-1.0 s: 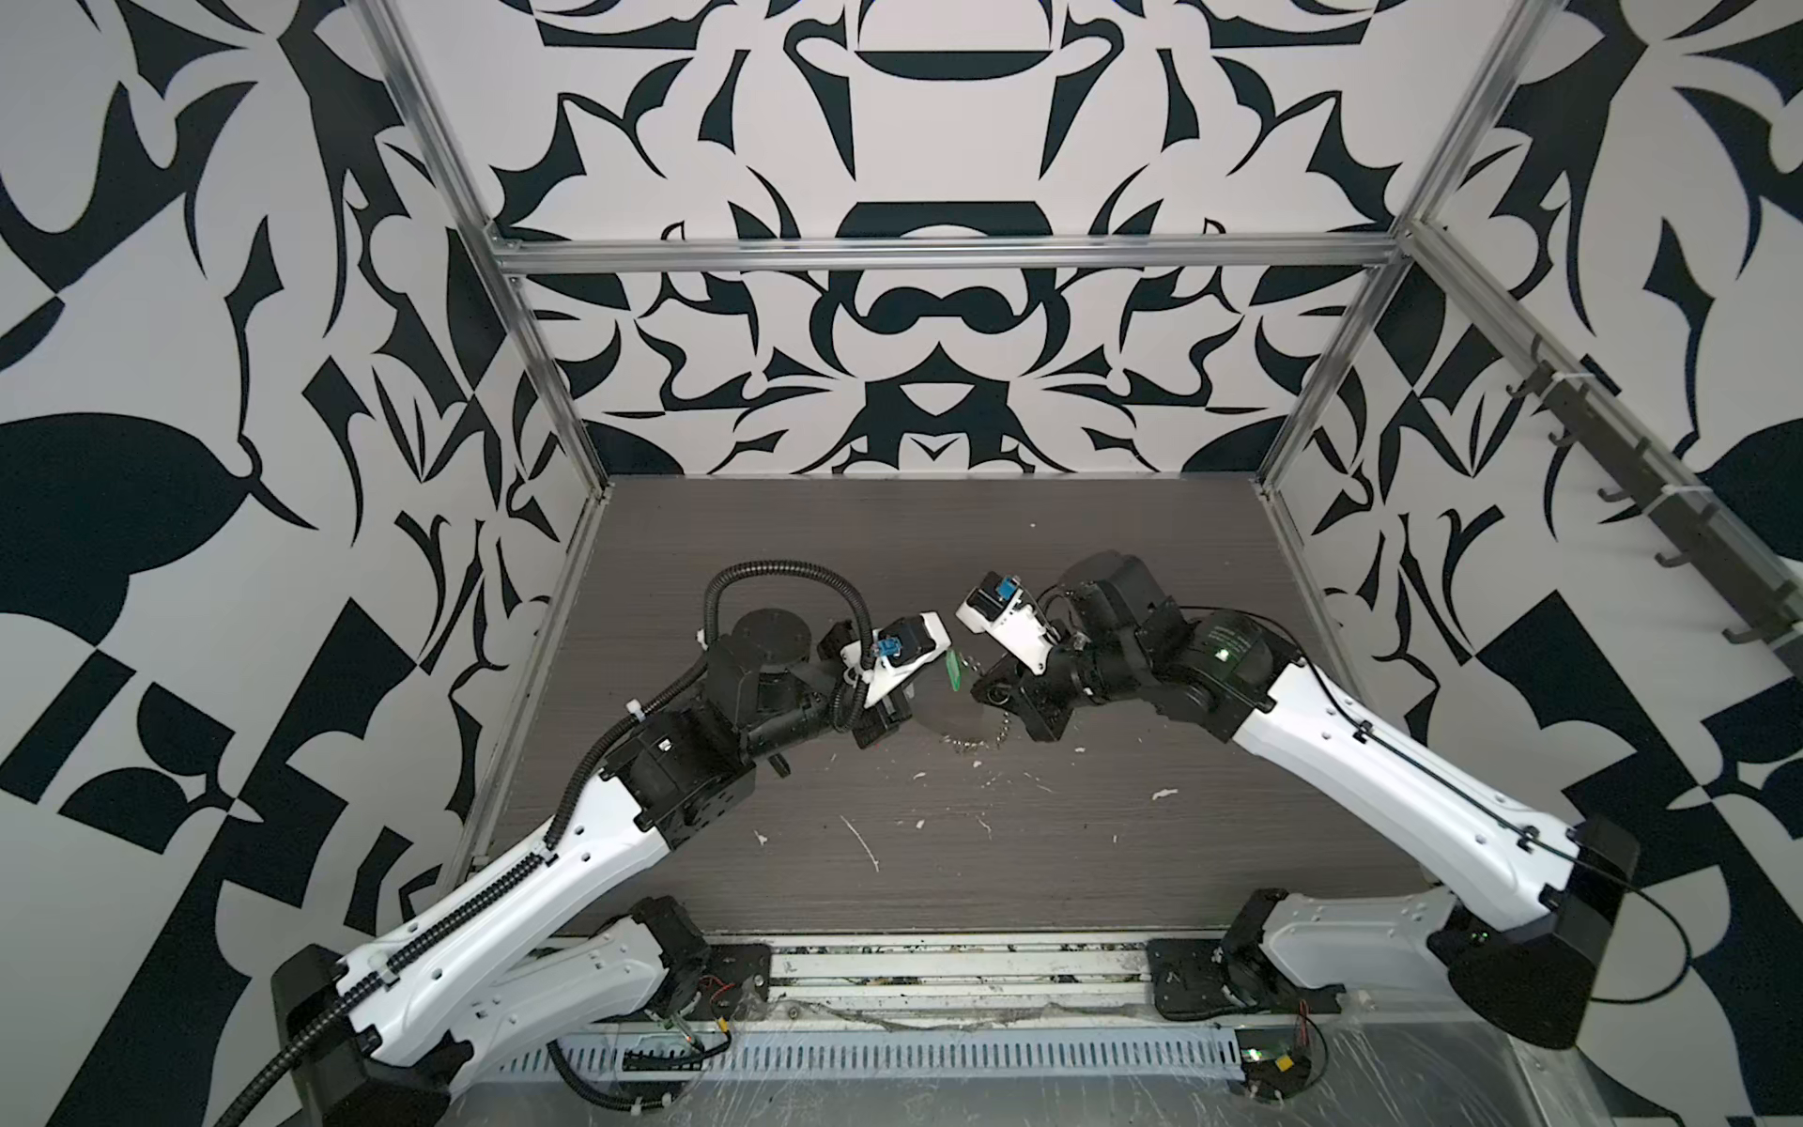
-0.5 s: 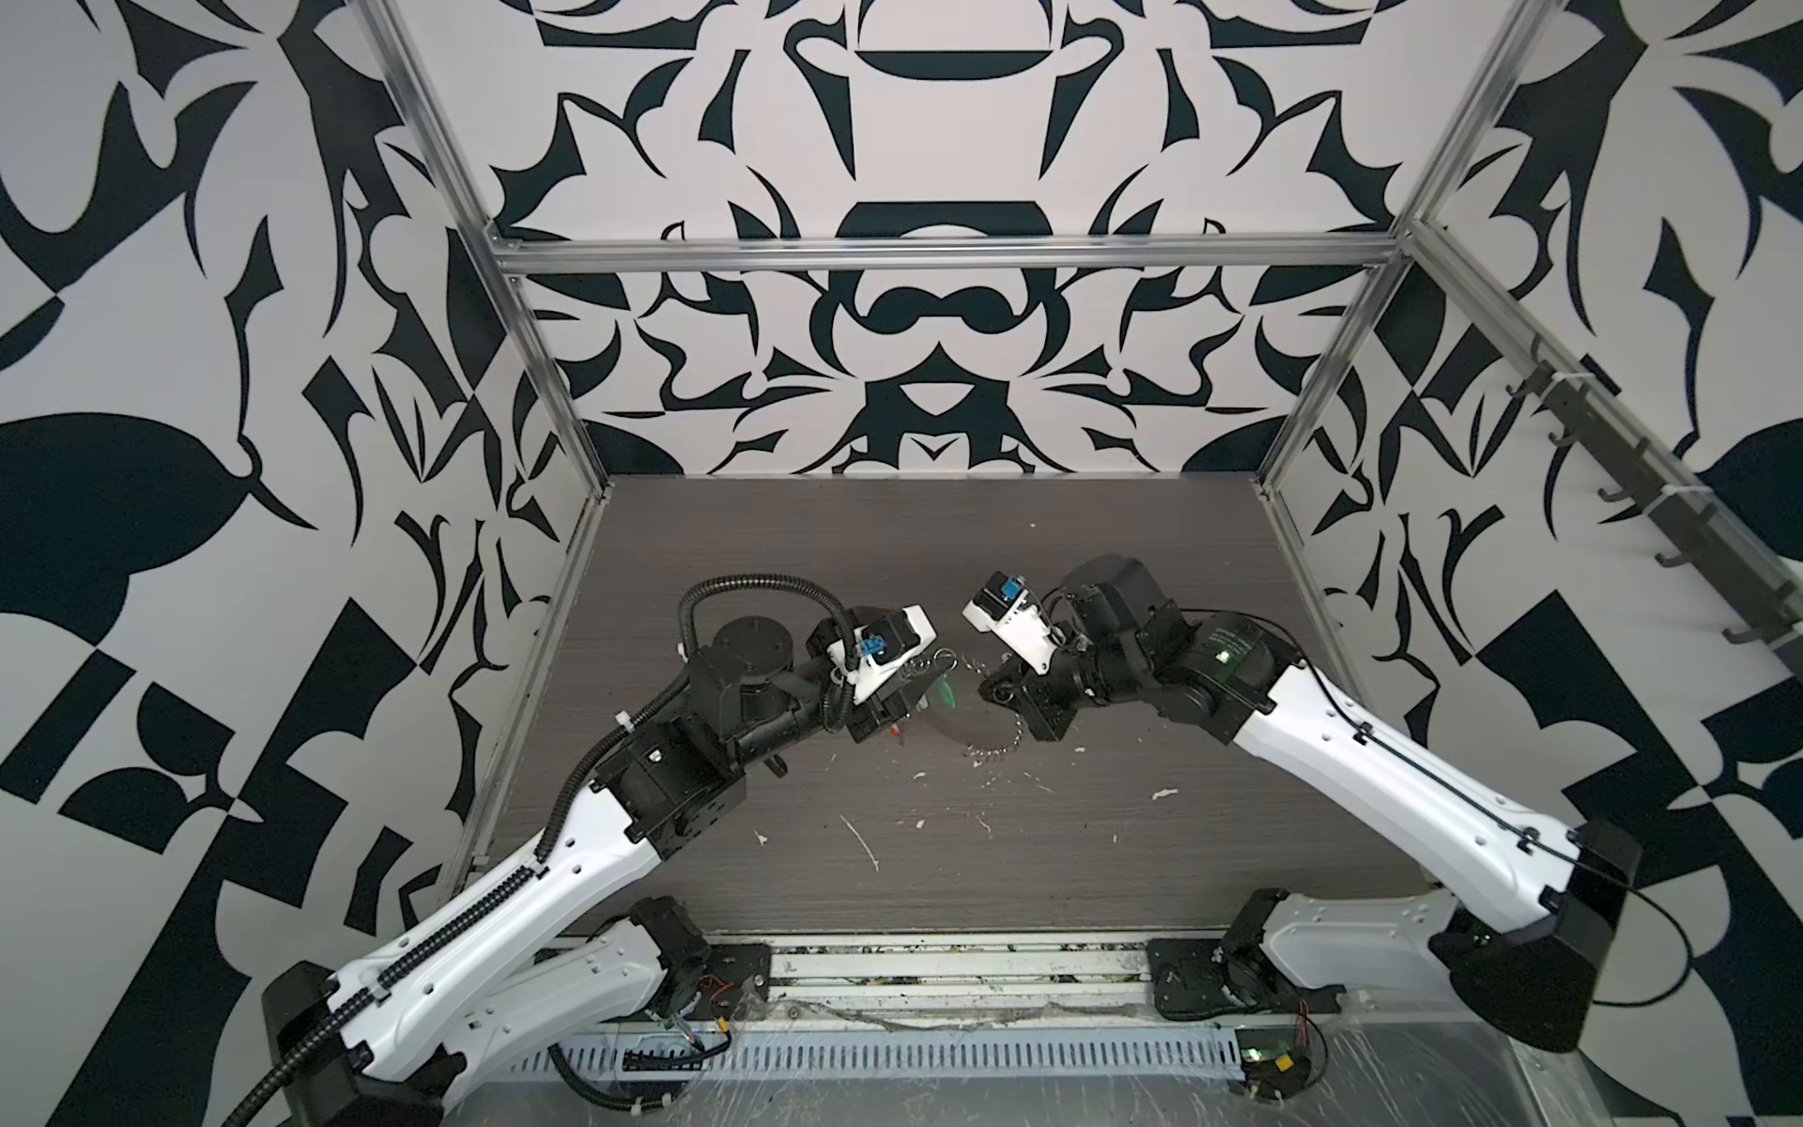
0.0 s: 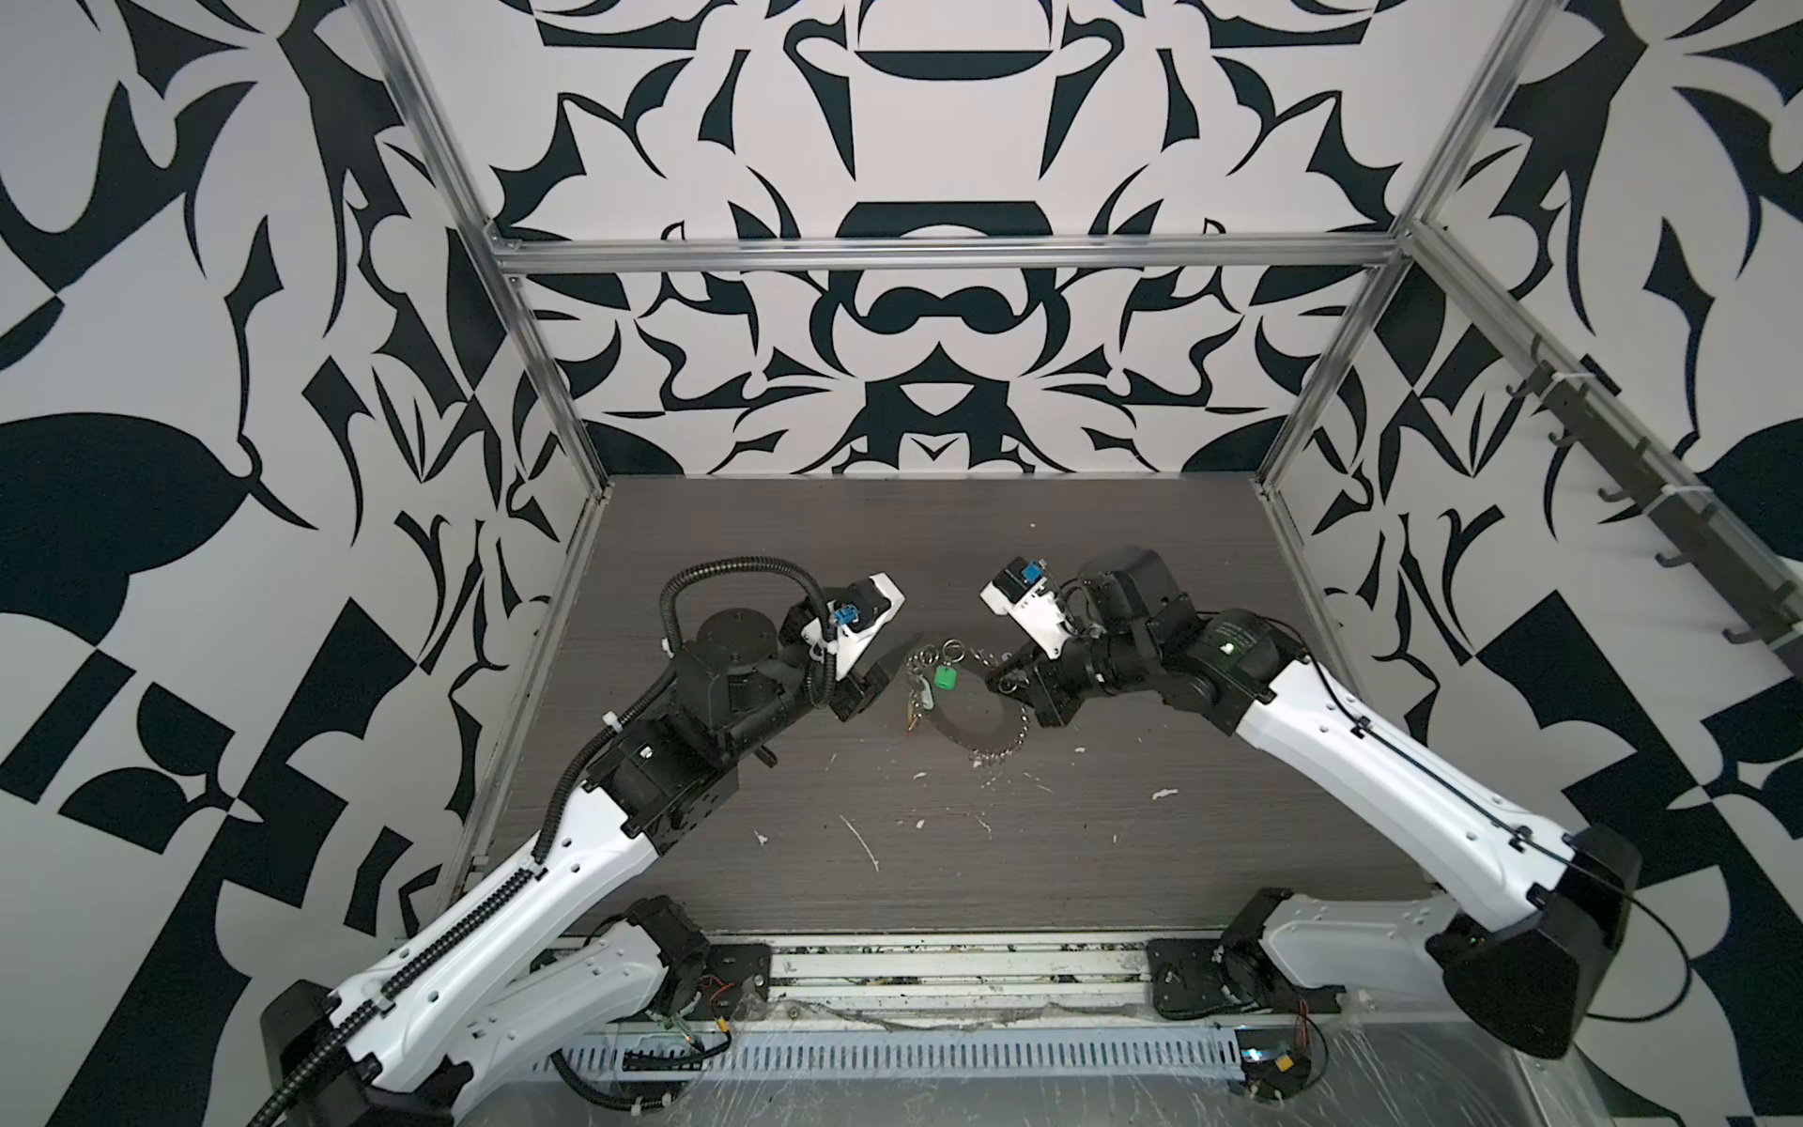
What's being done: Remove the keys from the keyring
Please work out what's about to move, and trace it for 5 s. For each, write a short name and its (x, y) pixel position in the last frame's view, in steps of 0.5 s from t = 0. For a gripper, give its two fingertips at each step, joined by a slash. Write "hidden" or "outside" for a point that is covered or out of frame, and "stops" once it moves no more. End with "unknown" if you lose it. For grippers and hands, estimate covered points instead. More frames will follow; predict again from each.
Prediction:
metal keyring with tagged keys: (972, 702) (947, 685) (930, 662) (918, 648) (911, 648) (900, 660) (896, 639) stops
left gripper: (910, 634)/(916, 645) (913, 628)/(921, 640) (902, 620)/(910, 628) (913, 538)/(918, 550) (890, 531)/(901, 537) (841, 539)/(852, 548) (835, 557)/(849, 566) (837, 583)/(851, 594) (839, 589)/(853, 601) (839, 592)/(854, 601) (818, 588)/(833, 591)
right gripper: (989, 676)/(992, 687) (964, 656)/(966, 665) (947, 634)/(949, 642) (935, 623)/(938, 631) (933, 620)/(936, 629) (925, 637)/(928, 645) (926, 617)/(929, 625) (924, 606)/(927, 614) (932, 618)/(935, 626) (941, 608)/(936, 622) (977, 586)/(970, 606)

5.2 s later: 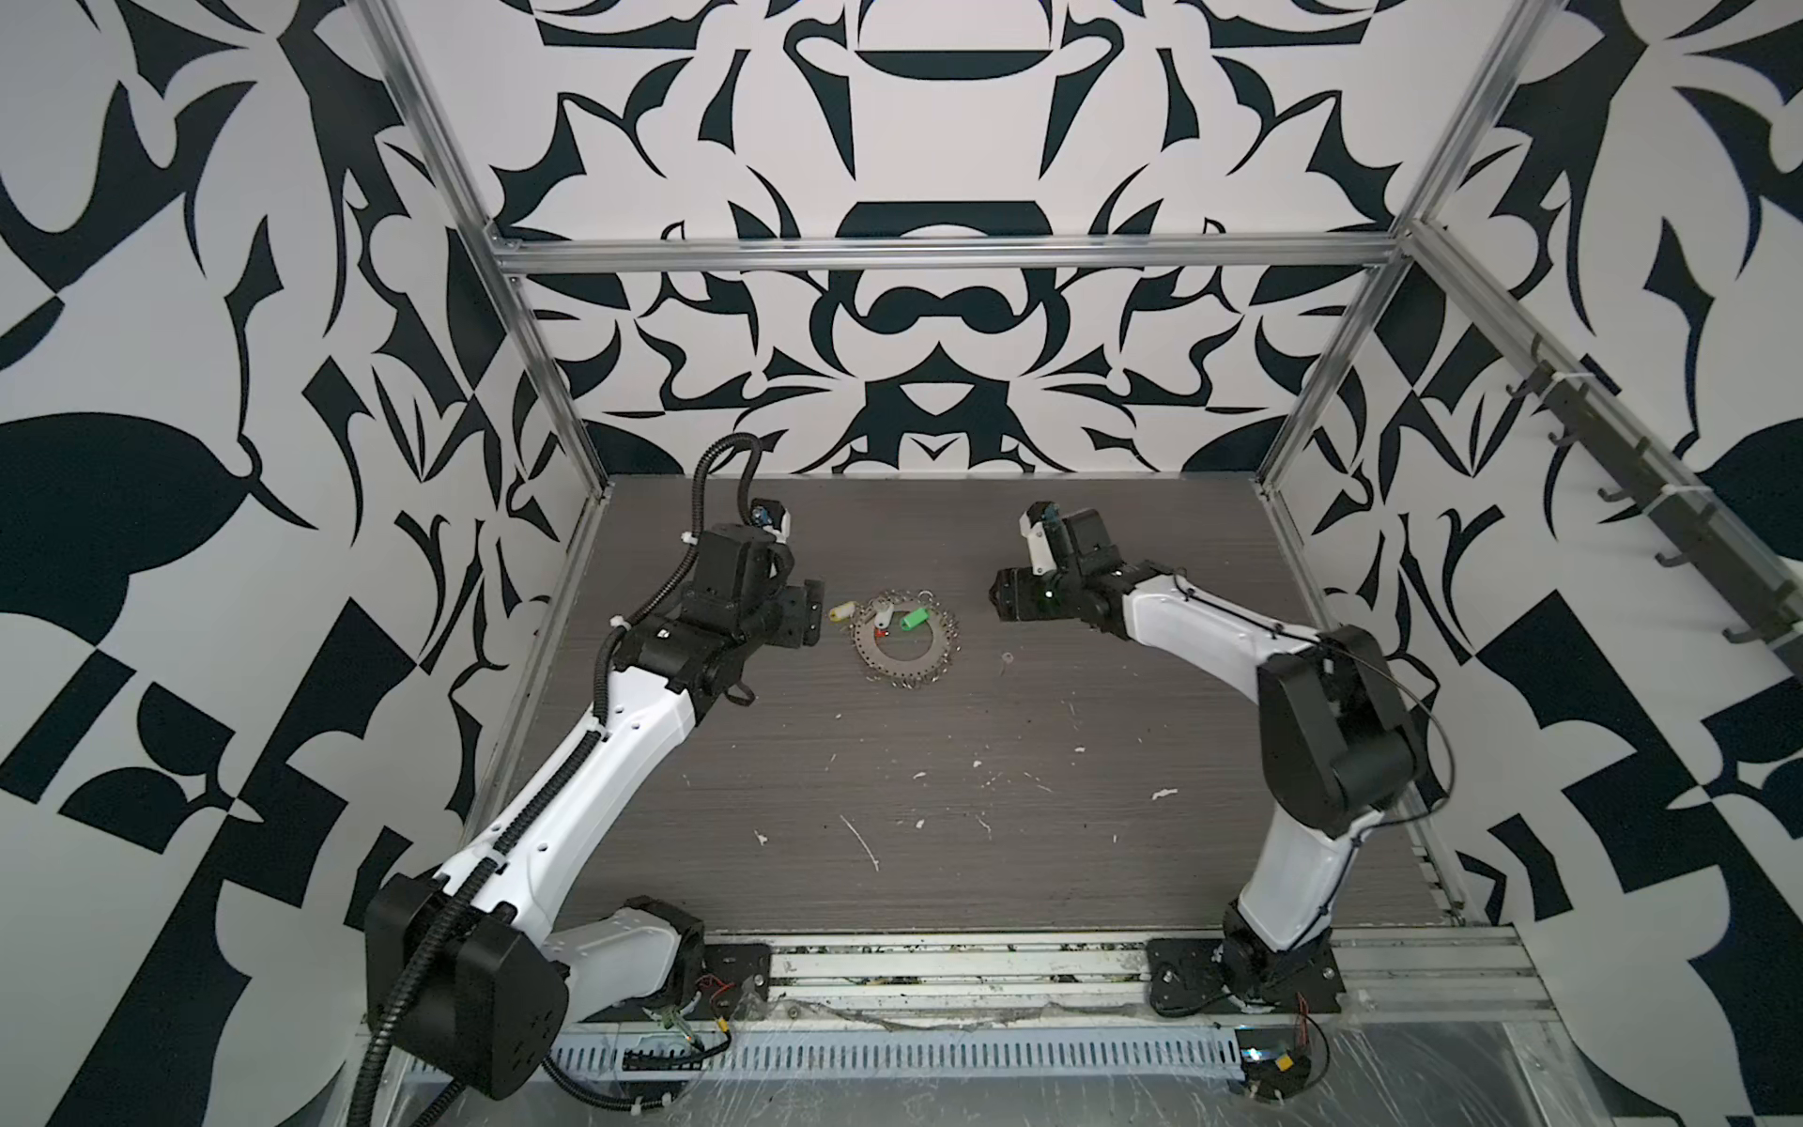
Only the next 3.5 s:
left gripper: (806, 586)/(820, 586) (713, 594)/(738, 606) (699, 651)/(727, 656) (679, 651)/(721, 645) (682, 649)/(724, 644) (685, 648)/(727, 642) (680, 641)/(724, 635) (676, 634)/(721, 628)
right gripper: (997, 578)/(992, 600) (1104, 634)/(1101, 662) (1194, 665)/(1228, 673) (1175, 662)/(1211, 673) (1162, 656)/(1200, 669) (1149, 651)/(1189, 665) (1142, 645)/(1182, 659) (1135, 640)/(1175, 654)

